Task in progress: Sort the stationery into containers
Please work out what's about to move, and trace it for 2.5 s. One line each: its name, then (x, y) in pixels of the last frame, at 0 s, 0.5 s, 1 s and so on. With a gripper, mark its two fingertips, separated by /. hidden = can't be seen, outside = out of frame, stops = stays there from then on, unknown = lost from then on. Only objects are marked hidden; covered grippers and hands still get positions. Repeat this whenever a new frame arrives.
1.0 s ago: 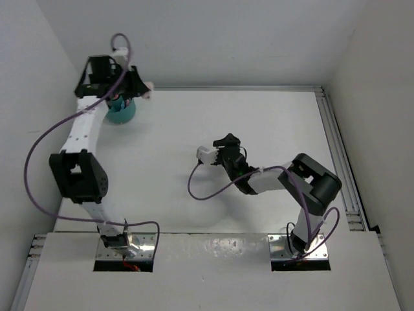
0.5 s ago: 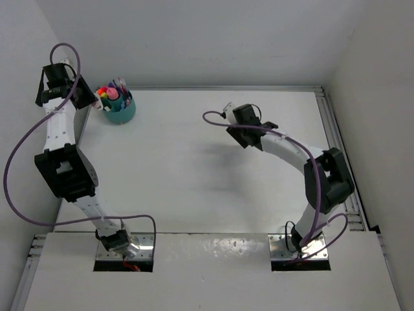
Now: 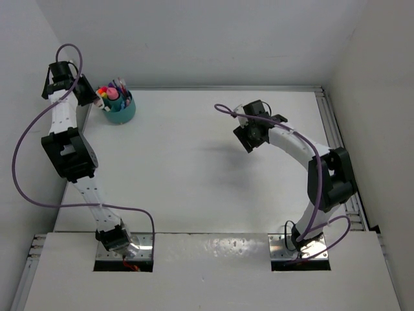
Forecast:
robot's left gripper: (94, 100)/(98, 98) (100, 103)/(104, 101) (99, 100)/(103, 97) (97, 103)/(105, 97) (81, 83)/(101, 76) (128, 113)/(149, 119)
robot's right gripper: (249, 147)/(260, 139) (252, 147)/(262, 140) (252, 148)/(262, 141) (252, 149)/(263, 142) (255, 147)/(265, 141) (267, 139)/(287, 139)

